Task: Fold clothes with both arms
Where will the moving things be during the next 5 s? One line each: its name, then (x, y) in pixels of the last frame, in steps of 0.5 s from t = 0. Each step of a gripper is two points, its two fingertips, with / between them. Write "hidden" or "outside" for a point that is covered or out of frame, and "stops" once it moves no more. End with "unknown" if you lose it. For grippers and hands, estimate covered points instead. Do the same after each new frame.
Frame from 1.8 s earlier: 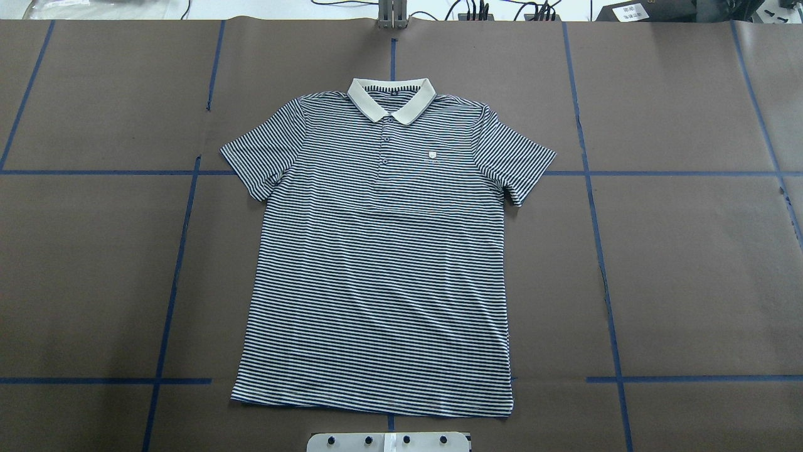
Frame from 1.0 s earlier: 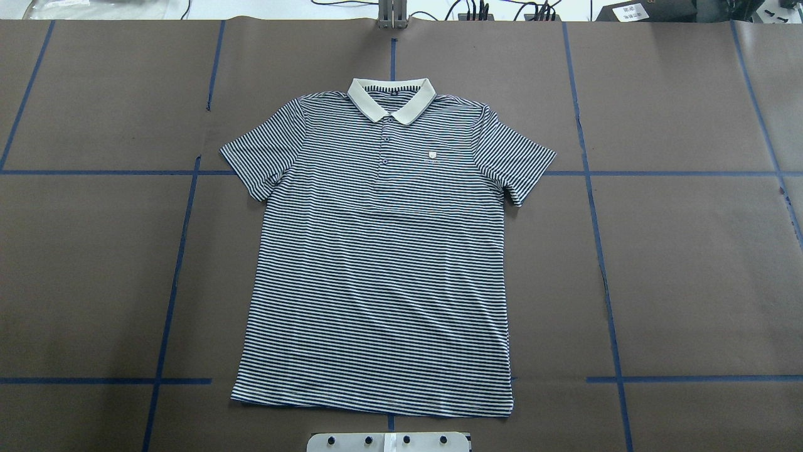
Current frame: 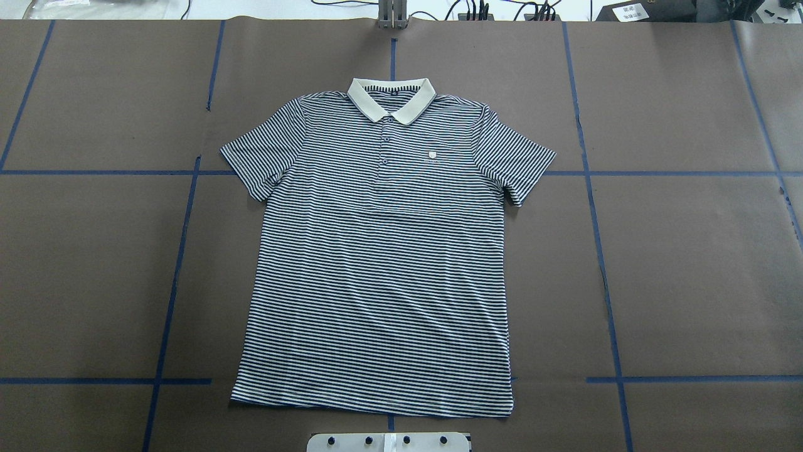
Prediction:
robot's left gripper: outside (15, 41)/(53, 60) (81, 65)/(116, 85) (88, 68)/(123, 88) stops
robot's right gripper: outside (740, 90)/(783, 91) (608, 103)/(649, 110) (552, 134)/(584, 139) (544, 145)/(569, 148) (540, 154)/(564, 156) (541, 156)/(562, 158) (541, 157)/(562, 159) (548, 157)/(550, 157) (531, 144)/(531, 144) (496, 134)/(496, 134)

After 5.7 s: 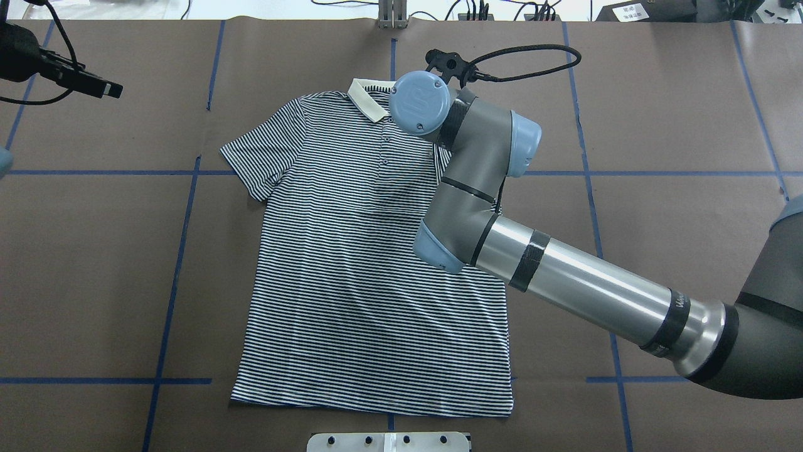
robot's left gripper: (85, 72)/(120, 92) (86, 71)/(121, 92) (108, 80)/(143, 101) (157, 113)/(196, 120) (207, 148)/(231, 147) (212, 149)/(236, 149) (215, 149)/(237, 149) (216, 150)/(235, 151) (228, 148)/(229, 148) (253, 133)/(253, 133) (303, 130)/(303, 130)
robot's right gripper: (439, 127)/(439, 127) (436, 131)/(438, 132) (428, 110)/(463, 117) (494, 92)/(540, 92) (539, 93)/(583, 90) stops

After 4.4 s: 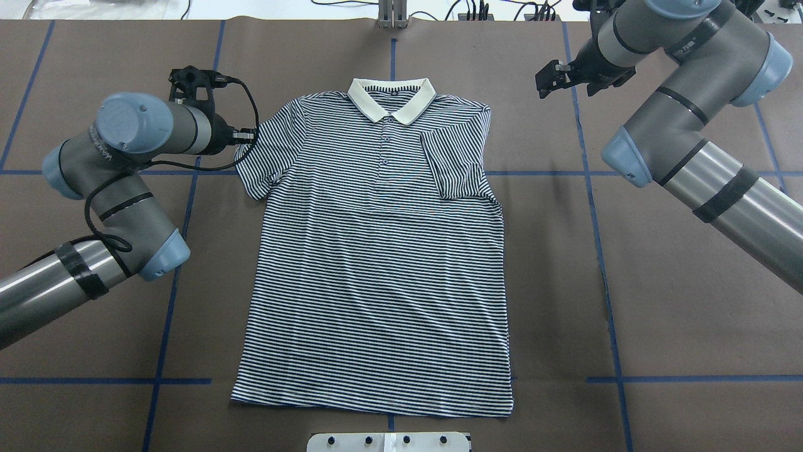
robot's left gripper: (243, 139)/(243, 139) (285, 125)/(286, 125) (342, 139)/(343, 139) (345, 141)/(366, 140) (306, 161)/(353, 164) (291, 213)/(338, 218) (246, 283)/(293, 287) (228, 345)/(267, 344) (223, 370)/(259, 370) (229, 385)/(259, 385) (232, 391)/(257, 391)
robot's right gripper: (542, 94)/(586, 92) (541, 94)/(585, 92) (541, 94)/(585, 91) (539, 92)/(583, 91) (518, 141)/(563, 150) (496, 264)/(542, 282) (477, 337)/(519, 358) stops

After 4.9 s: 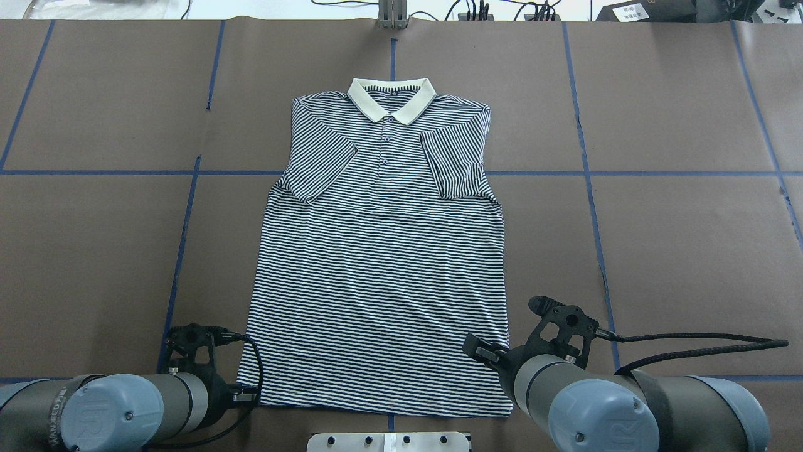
striped polo shirt: (380, 255) (380, 255) (380, 255) (380, 255) (380, 255) (380, 255) (380, 255) (380, 255) (384, 270) (388, 286) (384, 235)
robot's left gripper: (231, 390)/(258, 390) (245, 393)/(246, 393) (249, 394)/(250, 394) (251, 395)/(251, 395) (250, 395)/(250, 395) (249, 395)/(250, 395) (250, 394)/(251, 394) (251, 395)/(252, 395) (248, 406)/(249, 406) (230, 381)/(231, 381) (232, 272)/(233, 273)
robot's right gripper: (476, 343)/(519, 364) (477, 345)/(520, 365) (479, 369)/(516, 385) (485, 390)/(518, 404) (492, 399)/(521, 410) (496, 404)/(520, 413) (499, 407)/(516, 413) (503, 403)/(504, 404) (513, 383)/(514, 383) (562, 379)/(563, 380) (544, 277)/(545, 277)

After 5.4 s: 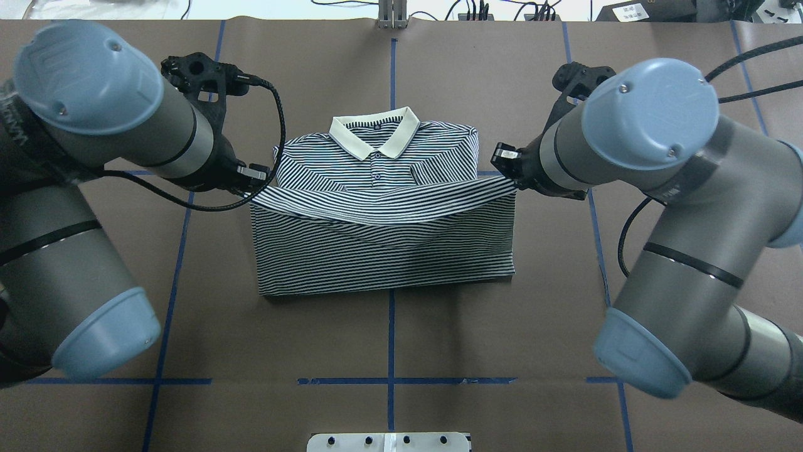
striped polo shirt: (383, 207) (381, 203) (381, 199) (381, 198) (381, 198) (381, 198) (381, 198) (381, 198) (381, 198) (381, 196) (363, 179)
robot's left gripper: (241, 192)/(242, 192) (255, 143)/(255, 143) (259, 127)/(260, 127) (260, 128)/(261, 128) (256, 131)/(269, 133) (228, 159)/(273, 166) (242, 233)/(278, 234) (266, 264)/(285, 262) (275, 263)/(276, 263) (257, 235)/(257, 235) (221, 155)/(222, 155)
robot's right gripper: (519, 185)/(520, 185) (494, 143)/(495, 143) (483, 128)/(483, 129) (485, 128)/(485, 129) (486, 124)/(495, 127) (489, 110)/(530, 117) (494, 109)/(537, 115) (495, 110)/(539, 116) (495, 110)/(539, 117) (497, 112)/(540, 118) (500, 115)/(544, 121)

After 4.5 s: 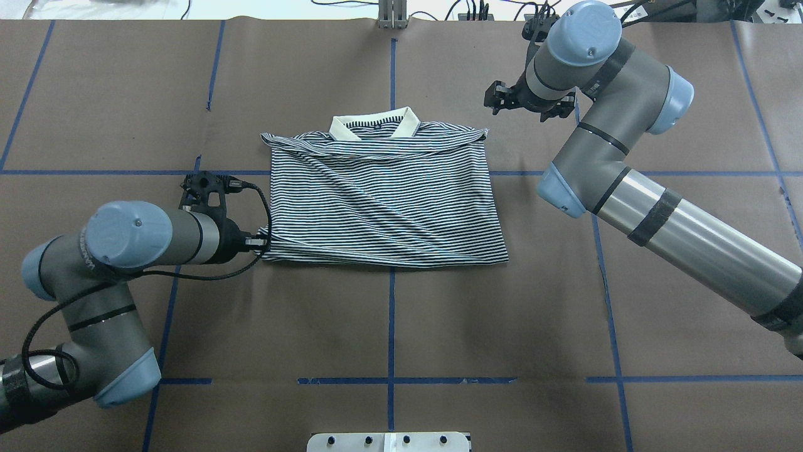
striped polo shirt: (381, 196) (363, 179) (345, 163) (325, 151) (319, 148) (319, 148) (319, 148) (329, 151) (350, 158) (372, 165) (388, 171)
robot's left gripper: (257, 235)/(258, 235) (221, 156)/(222, 156) (222, 82)/(222, 82) (195, 69)/(207, 73) (176, 61)/(214, 74) (174, 60)/(215, 75) (174, 60)/(215, 75) (172, 60)/(213, 75) (174, 61)/(215, 75) (177, 59)/(218, 74) (180, 58)/(221, 73)
robot's right gripper: (497, 112)/(540, 118) (500, 115)/(544, 121) (504, 117)/(547, 123) (496, 117)/(539, 126) (448, 110)/(476, 125) (407, 115)/(430, 130) (394, 121)/(413, 135) (399, 126)/(412, 136) (410, 127)/(413, 129) (452, 154)/(455, 156) (483, 181)/(486, 183)

